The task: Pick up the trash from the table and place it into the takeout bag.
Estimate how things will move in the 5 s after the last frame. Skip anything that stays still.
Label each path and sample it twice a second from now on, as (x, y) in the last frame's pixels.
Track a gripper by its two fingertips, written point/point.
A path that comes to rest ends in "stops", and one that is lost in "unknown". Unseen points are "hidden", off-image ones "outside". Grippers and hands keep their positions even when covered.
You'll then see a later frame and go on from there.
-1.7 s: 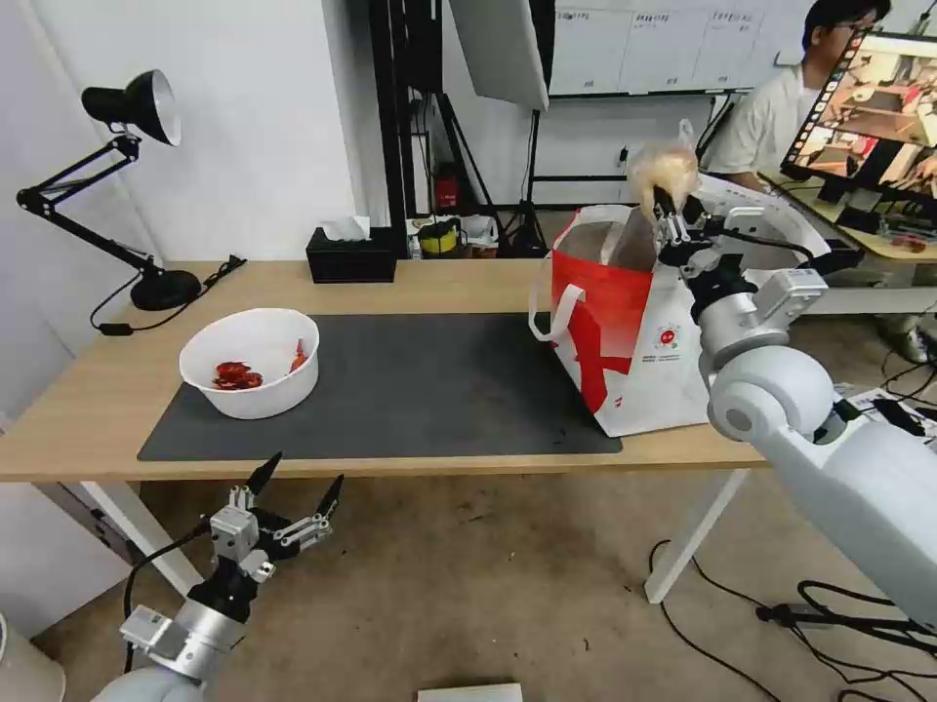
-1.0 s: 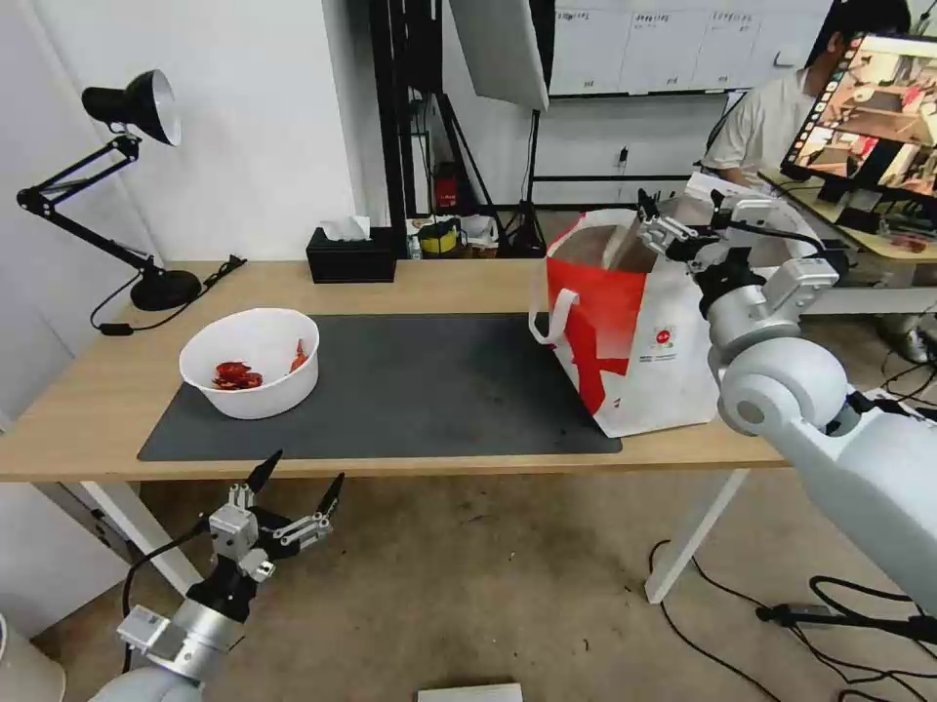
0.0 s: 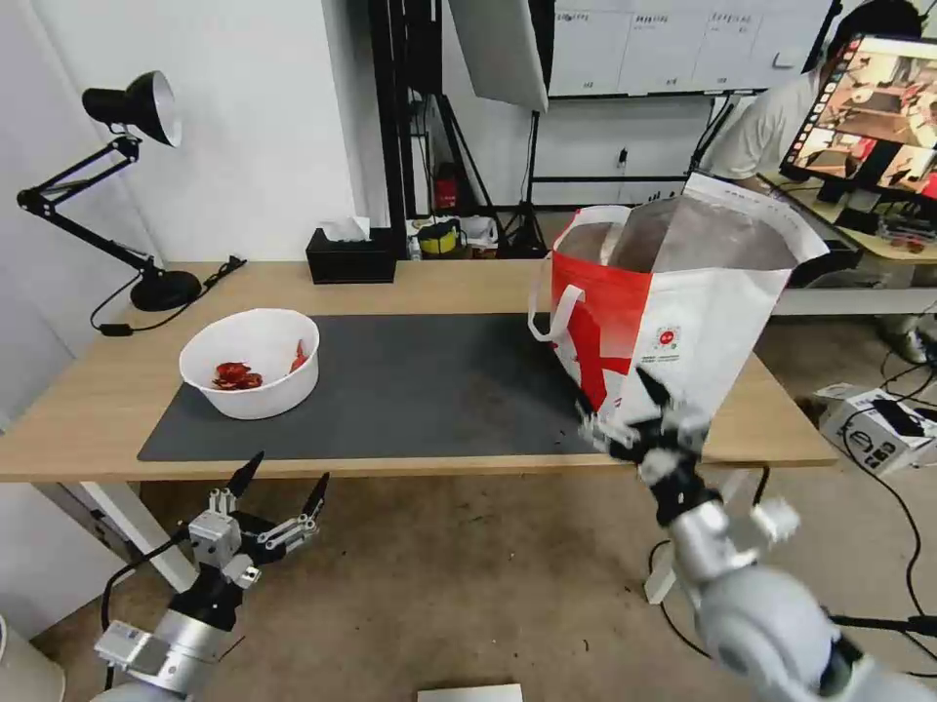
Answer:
white bowl with red food scraps: (250, 363) (250, 363) (250, 363) (250, 363) (250, 363) (250, 363) (250, 363) (263, 352) (325, 300) (404, 236) (517, 178)
robot's left gripper: (259, 457)/(327, 477) (262, 458)/(330, 479) (255, 461)/(324, 481) (177, 353)/(248, 355) (160, 339)/(220, 328) (164, 357)/(224, 347) (168, 366)/(215, 358) (209, 362)/(209, 362) (265, 295)/(265, 295) (343, 219)/(343, 219) (444, 166)/(445, 166)
robot's right gripper: (636, 366)/(571, 378) (639, 460)/(573, 468) stops

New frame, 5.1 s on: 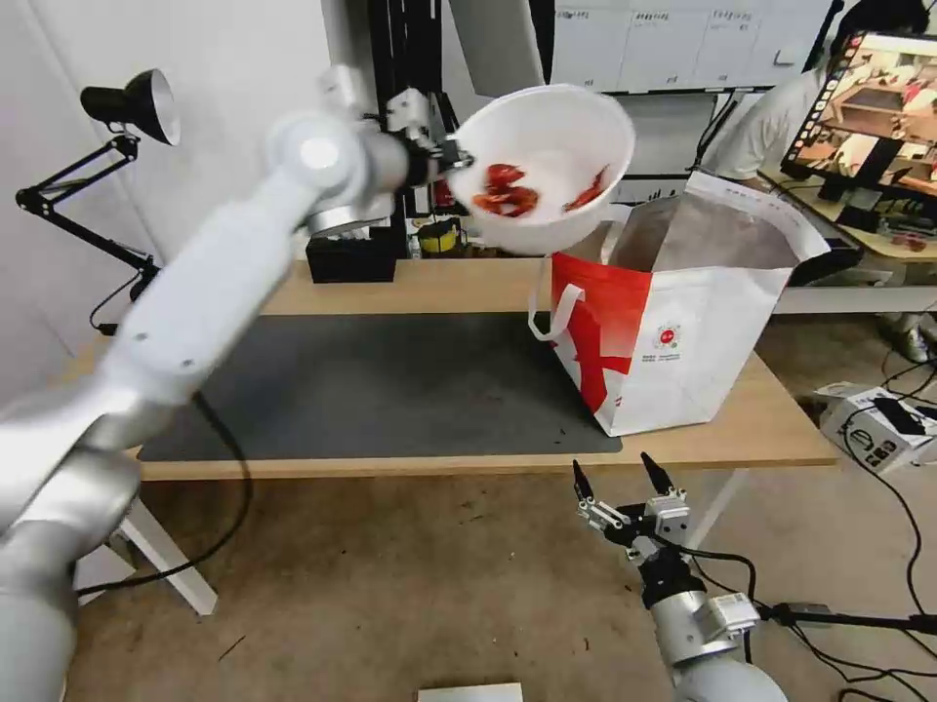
white bowl with red food scraps: (542, 168) (595, 159) (612, 168) (627, 183) (641, 203) (622, 290) (624, 300) stops
robot's left gripper: (466, 160)/(466, 160) (524, 158)/(524, 158) (537, 175)/(537, 175) (546, 170)/(547, 170) (578, 170)/(578, 170) (587, 203)/(608, 205) (527, 189)/(582, 192) (362, 239)/(421, 249) (274, 311)/(337, 324) (197, 424)/(264, 425) (187, 448)/(254, 445)

